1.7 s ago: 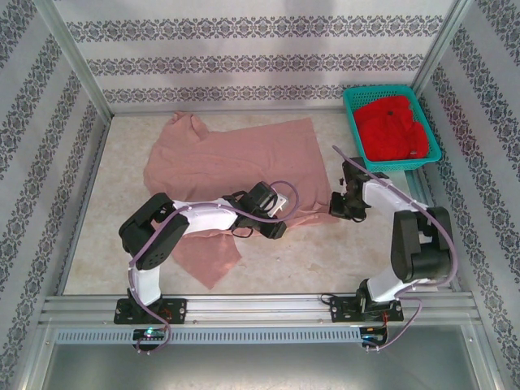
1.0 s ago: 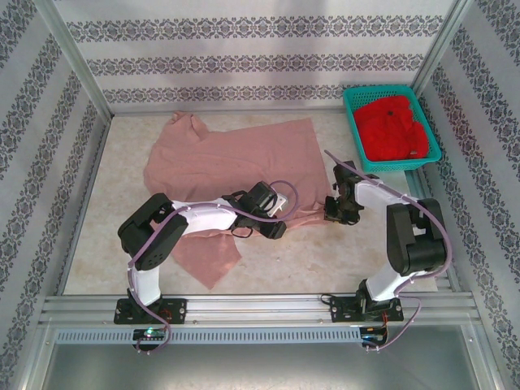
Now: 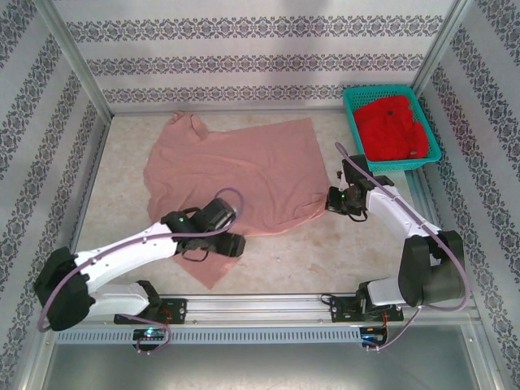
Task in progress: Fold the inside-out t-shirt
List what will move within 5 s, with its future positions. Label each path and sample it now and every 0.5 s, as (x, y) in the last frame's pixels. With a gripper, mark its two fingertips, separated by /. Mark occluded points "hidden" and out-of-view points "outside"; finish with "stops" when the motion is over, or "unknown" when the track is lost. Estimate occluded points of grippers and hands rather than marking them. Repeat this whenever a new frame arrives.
pink t-shirt: (229, 187) (229, 187) (231, 179) (240, 162) (243, 181) (231, 197) (214, 191) (207, 185) (212, 186) (226, 186) (232, 185)
robot's left gripper: (222, 241)/(240, 247) (202, 281)/(218, 284) (209, 274)/(209, 274) (146, 138)/(146, 138) (31, 54)/(31, 54) (139, 49)/(139, 49) (173, 131)/(193, 128) (180, 180)/(198, 172) (190, 191)/(208, 184) (222, 226)/(242, 228) (220, 257)/(237, 262)
robot's right gripper: (331, 207)/(332, 207) (328, 207)/(328, 207) (330, 203)/(330, 203) (362, 139)/(363, 139) (424, 125)/(425, 125) (347, 94)/(348, 94) (304, 138)/(317, 139) (302, 206)/(317, 208) (310, 207)/(311, 207) (345, 196)/(345, 196) (343, 196)/(343, 196)

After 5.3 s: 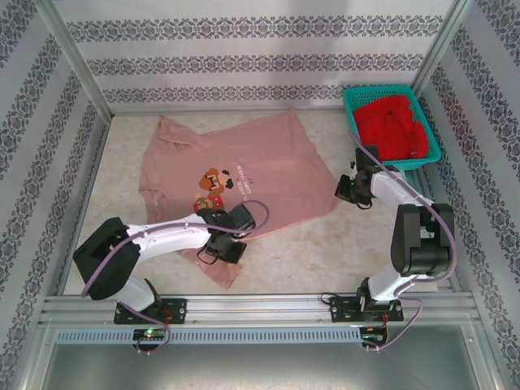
pink t-shirt: (232, 185) (233, 180) (233, 180) (233, 180) (233, 180) (232, 178) (234, 177) (236, 175) (238, 172) (247, 164) (258, 170)
robot's left gripper: (232, 257)/(232, 258) (240, 207)/(249, 210) (245, 239)/(256, 248) (250, 243)/(259, 253) (254, 245)/(254, 245) (235, 217)/(237, 217) (231, 197)/(231, 197) (179, 175)/(180, 175) (194, 187)/(194, 187) (131, 126)/(131, 126) (7, 88)/(7, 88)
robot's right gripper: (342, 196)/(342, 196) (340, 196)/(340, 196) (339, 196)/(340, 197) (337, 197)/(338, 197) (338, 195)/(338, 195) (335, 196)/(336, 196) (337, 194)/(337, 194) (346, 178)/(346, 178) (344, 180)/(344, 180) (382, 137)/(382, 137) (463, 138)/(464, 138)

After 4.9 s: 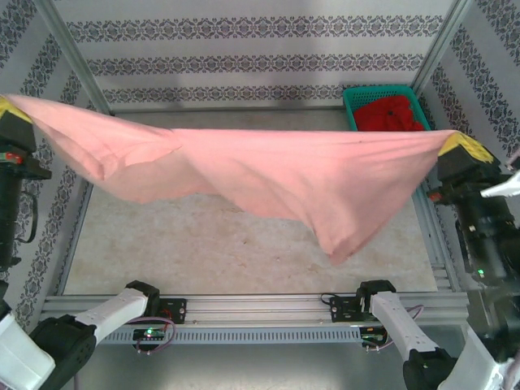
pink t-shirt: (262, 170) (245, 172) (228, 175) (218, 176) (217, 175) (216, 175) (224, 177) (227, 179) stops
robot's left gripper: (14, 97)/(15, 97) (104, 37)/(104, 37) (173, 120)/(189, 119) (160, 133)/(180, 125) (191, 212)/(212, 207) (191, 247)/(212, 242) (198, 253)/(218, 247) (199, 260)/(219, 254) stops
robot's right gripper: (454, 134)/(455, 134) (414, 104)/(415, 105) (316, 119)/(325, 121) (289, 166)/(299, 167) (306, 188)/(317, 190) (312, 189)/(312, 189) (334, 183)/(335, 183) (338, 179)/(345, 180) (333, 203)/(343, 205) (337, 203)/(338, 203) (339, 197)/(343, 197)

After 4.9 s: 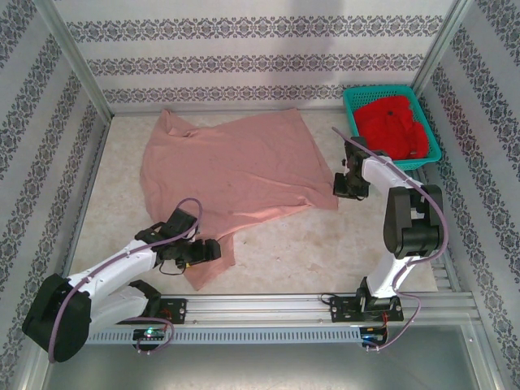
robot's right gripper: (343, 196)/(344, 196) (332, 199)/(340, 200) (334, 201)/(334, 201) (342, 198)/(342, 198) (330, 198)/(338, 200) (332, 198)/(333, 198) (341, 197)/(342, 197) (343, 189)/(343, 189) (344, 191)/(344, 191) (347, 189)/(351, 190) (339, 188)/(348, 189)

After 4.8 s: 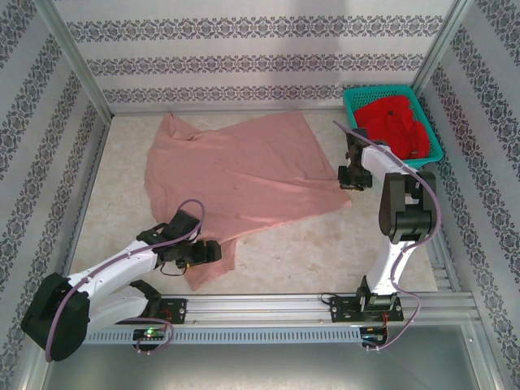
pink t-shirt: (233, 184) (233, 184) (233, 184) (233, 184) (233, 184) (233, 184) (237, 174) (239, 180) (241, 187) stops
robot's left gripper: (197, 261)/(218, 256) (195, 243)/(216, 240) (195, 247)/(217, 243) (187, 272)/(210, 268) (190, 285)/(204, 282) (197, 276)/(198, 276) (187, 231)/(187, 231) (174, 249)/(175, 249) (176, 237)/(176, 237) (174, 219)/(174, 218) (175, 201)/(175, 201)
robot's right gripper: (348, 188)/(353, 189) (330, 193)/(341, 195) (341, 202)/(354, 207) (345, 201)/(345, 201) (343, 200)/(344, 200) (345, 202)/(345, 202) (353, 198)/(353, 199) (357, 217)/(357, 217) (351, 204)/(352, 204) (337, 184)/(338, 184) (335, 179)/(336, 179)

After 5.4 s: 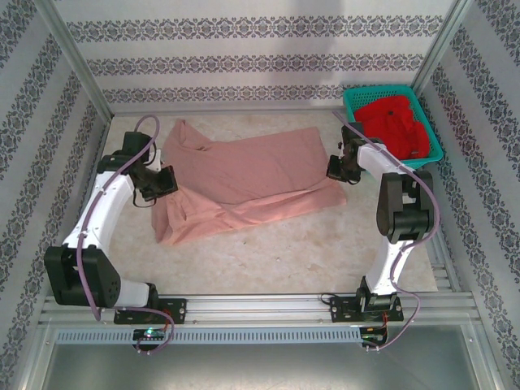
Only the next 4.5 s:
pink t-shirt: (242, 182) (241, 181) (241, 181) (241, 181) (241, 181) (241, 181) (241, 181) (244, 184) (254, 197) (258, 202)
robot's left gripper: (174, 190)/(175, 190) (174, 188)/(174, 188) (166, 174)/(178, 167) (183, 213)/(199, 205) (193, 209)/(196, 207) (203, 174)/(205, 174) (189, 181)/(205, 175) (180, 220)/(196, 214) (184, 232)/(199, 225) (194, 207)/(207, 201)
robot's right gripper: (335, 178)/(336, 178) (333, 177)/(335, 178) (332, 167)/(343, 171) (300, 183)/(312, 184) (302, 188)/(314, 189) (303, 188)/(315, 189) (312, 187)/(324, 189) (320, 189)/(330, 193) (339, 227)/(350, 231) (321, 200)/(334, 202)

